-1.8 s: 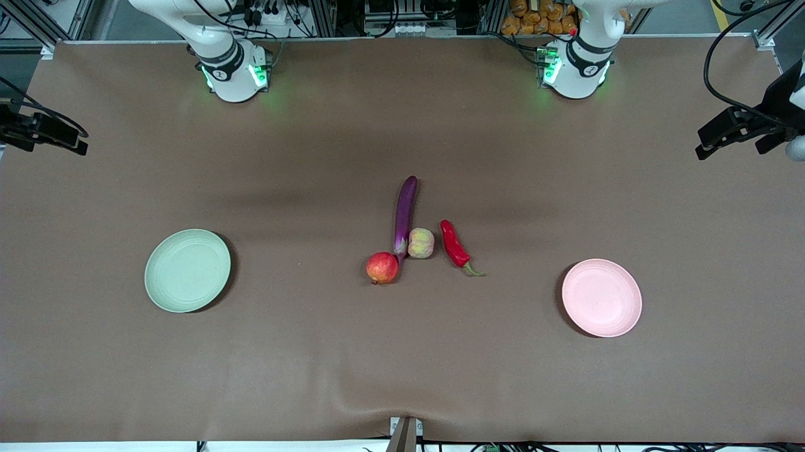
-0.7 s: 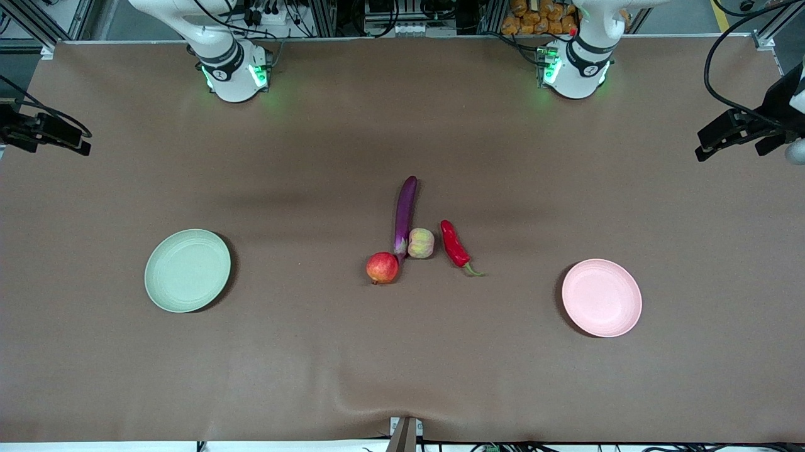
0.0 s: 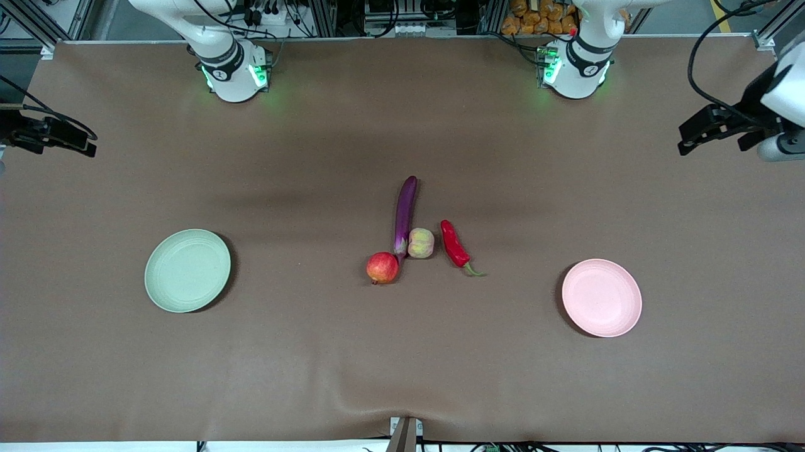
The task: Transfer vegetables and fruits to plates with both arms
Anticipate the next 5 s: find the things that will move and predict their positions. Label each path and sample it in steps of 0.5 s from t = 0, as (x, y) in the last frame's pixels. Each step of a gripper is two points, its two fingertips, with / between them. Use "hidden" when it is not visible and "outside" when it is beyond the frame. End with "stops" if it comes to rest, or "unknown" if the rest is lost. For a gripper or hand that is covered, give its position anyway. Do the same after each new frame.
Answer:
red chili pepper: (457, 247) (457, 247) (457, 247) (457, 247) (457, 248) (457, 249) (467, 253) (539, 273) (606, 288) (612, 294) (619, 299)
robot's left gripper: (682, 151)/(737, 147) (623, 175)/(673, 169) (527, 232)/(565, 218) (459, 256)/(488, 235) (451, 260)/(476, 238) (449, 260)/(468, 241) (463, 261)/(471, 253) (542, 289)/(552, 282) (603, 301)/(614, 296) (621, 312)/(632, 307) (611, 325)/(640, 311)
robot's right gripper: (46, 149)/(93, 152) (80, 156)/(123, 157) (153, 193)/(184, 198) (213, 205)/(239, 225) (271, 220)/(287, 252) (340, 244)/(348, 280) (375, 242)/(379, 278) (399, 229)/(404, 263) (410, 224)/(414, 256) (413, 230)/(415, 261) (415, 238)/(417, 264)

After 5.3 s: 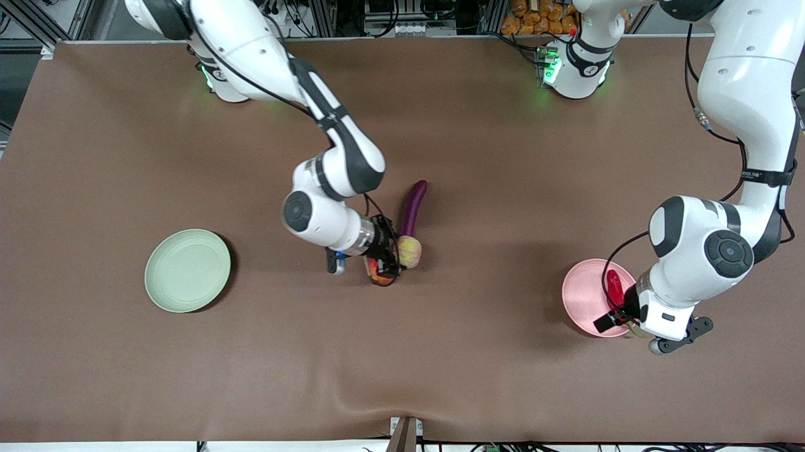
yellow-green peach: (407, 251) (314, 239) (242, 236) (192, 243) (175, 253) (177, 256) hidden (177, 256) stops
purple eggplant: (410, 218) (410, 218) (410, 218) (410, 218) (410, 219) (420, 226) (484, 268) (575, 291) (597, 289) (591, 285) (589, 285)
robot's left gripper: (600, 329)/(630, 313) (539, 294)/(573, 279) (456, 249)/(491, 241) (410, 219)/(445, 219) (394, 205)/(426, 209) (404, 209)/(421, 211) (453, 240)/(466, 239) (571, 287)/(584, 282) (582, 277)/(595, 273) (576, 276)/(589, 271) (568, 281)/(600, 270)
robot's right gripper: (399, 239)/(403, 267) (303, 227)/(316, 256) (230, 228)/(251, 249) (176, 241)/(199, 256) (161, 252)/(184, 264) (175, 242)/(202, 257) (242, 242)/(263, 268) (324, 246)/(340, 277) (349, 259)/(379, 273) (363, 263)/(394, 270) (361, 270)/(390, 277)

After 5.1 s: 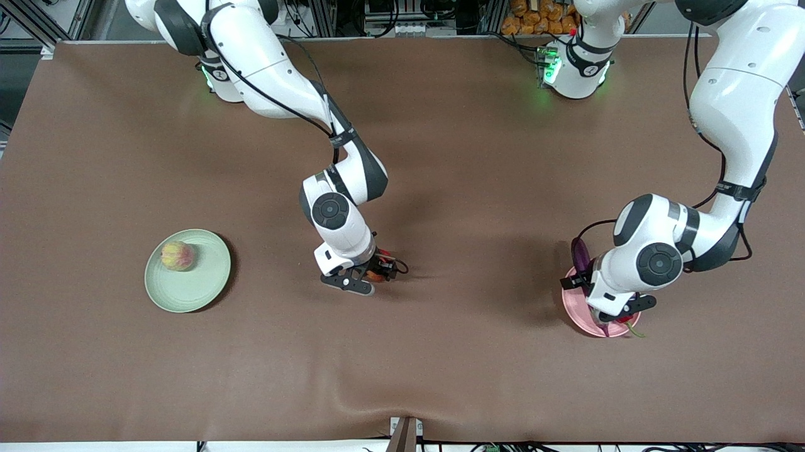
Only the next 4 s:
red pomegranate: (379, 266) (341, 268) (242, 265) (191, 266) (199, 256) (208, 249) stops
robot's left gripper: (570, 282)/(602, 271) (601, 289)/(639, 276) (637, 248)/(684, 232) (697, 200)/(752, 193) (688, 168)/(745, 161) (687, 165)/(741, 158) (687, 155)/(742, 149) stops
robot's right gripper: (362, 272)/(388, 278) (331, 274)/(356, 282) (228, 272)/(253, 281) (175, 274)/(201, 279) (175, 274)/(203, 279) (139, 266)/(176, 272) (93, 203)/(136, 203) (47, 157)/(95, 156) (42, 150)/(91, 150)

